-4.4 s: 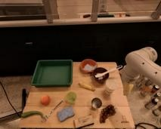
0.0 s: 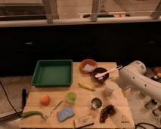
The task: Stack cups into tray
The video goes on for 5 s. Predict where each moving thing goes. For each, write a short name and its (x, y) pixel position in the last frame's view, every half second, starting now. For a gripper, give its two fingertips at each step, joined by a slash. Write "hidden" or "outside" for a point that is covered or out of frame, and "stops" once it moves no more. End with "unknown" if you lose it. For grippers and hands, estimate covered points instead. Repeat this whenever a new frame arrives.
robot's right gripper: (125, 97)/(113, 82) (126, 96)/(112, 83) (125, 96)/(111, 83) (125, 96)/(110, 83) (121, 98)/(105, 86) (115, 100)/(98, 91) (111, 103)/(93, 96) (107, 105)/(89, 100) (105, 107)/(87, 104) (103, 108)/(89, 105) (98, 107)/(94, 106)

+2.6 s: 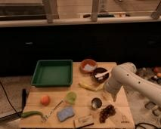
small metal cup: (96, 104) (96, 104) (97, 104) (97, 103) (97, 103) (97, 103) (97, 103) (95, 101) (94, 100) (92, 98) (90, 96)
robot's right gripper: (114, 101)/(97, 92) (110, 104)/(92, 97) (106, 105)/(88, 101) (105, 107)/(87, 104) (102, 108)/(90, 106) (97, 107)/(95, 106) (98, 106)/(95, 106) (100, 103)/(98, 102) (99, 99)/(97, 98) (94, 95)/(93, 94) (89, 93)/(88, 92)

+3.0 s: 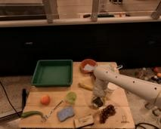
small metal cup: (97, 103) (95, 101) (94, 100) (92, 98) (90, 96) (88, 94) (86, 93) (84, 91) (82, 89) (81, 88) (79, 86)
robot's right gripper: (98, 106)/(95, 106) (100, 103)/(98, 102) (99, 99)/(97, 98) (94, 95)/(93, 94) (89, 93)/(88, 92) (86, 91)/(84, 90) (83, 90)/(81, 89) (81, 89)/(80, 89) (80, 90)/(78, 89) (79, 89)/(78, 89) (78, 88)/(77, 88)

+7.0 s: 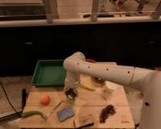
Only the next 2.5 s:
robot's right gripper: (72, 96)/(70, 95) (71, 98)/(69, 97) (75, 99)/(65, 96) (79, 99)/(61, 95) stops

